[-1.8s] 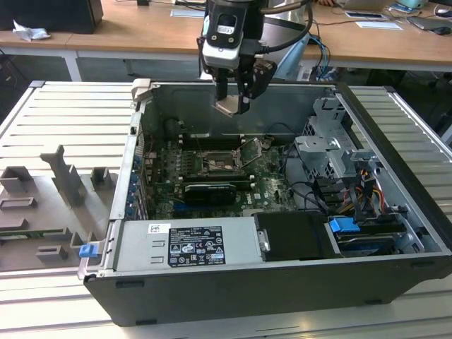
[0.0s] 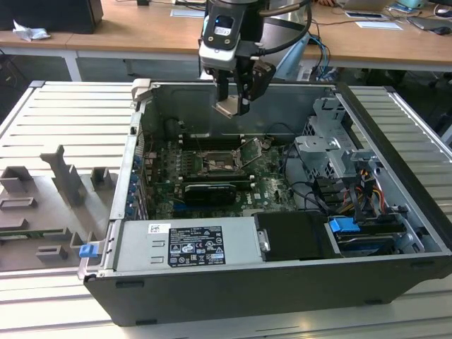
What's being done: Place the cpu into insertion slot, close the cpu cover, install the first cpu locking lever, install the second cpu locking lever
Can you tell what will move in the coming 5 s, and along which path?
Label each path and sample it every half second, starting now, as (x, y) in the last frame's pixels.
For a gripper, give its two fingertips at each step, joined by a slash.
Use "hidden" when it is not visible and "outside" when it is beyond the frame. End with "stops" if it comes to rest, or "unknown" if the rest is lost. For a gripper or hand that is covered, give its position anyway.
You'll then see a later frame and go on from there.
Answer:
silver cpu chip: (230, 107) (230, 108) (230, 109) (230, 110) (230, 111) (230, 112) (230, 113) stops
gripper: (241, 115)/(224, 103) (241, 115)/(224, 103) (241, 116)/(224, 103) (241, 117)/(226, 104) (240, 119)/(228, 105) (240, 121)/(228, 107) (240, 122)/(228, 108) stops

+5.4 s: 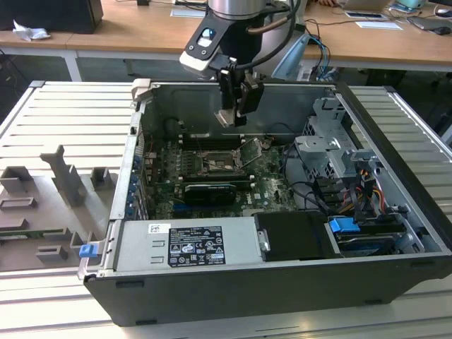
silver cpu chip: (230, 117) (229, 119) (228, 121) (228, 125) (228, 129) (227, 133) (227, 136) (226, 142) (225, 146) stops
gripper: (238, 127)/(228, 112) (237, 129)/(227, 114) (237, 130)/(227, 116) (236, 132)/(228, 117) (235, 138)/(229, 123) (234, 142)/(228, 127) (233, 146)/(228, 131) (232, 152)/(227, 136) (231, 156)/(227, 141) stops

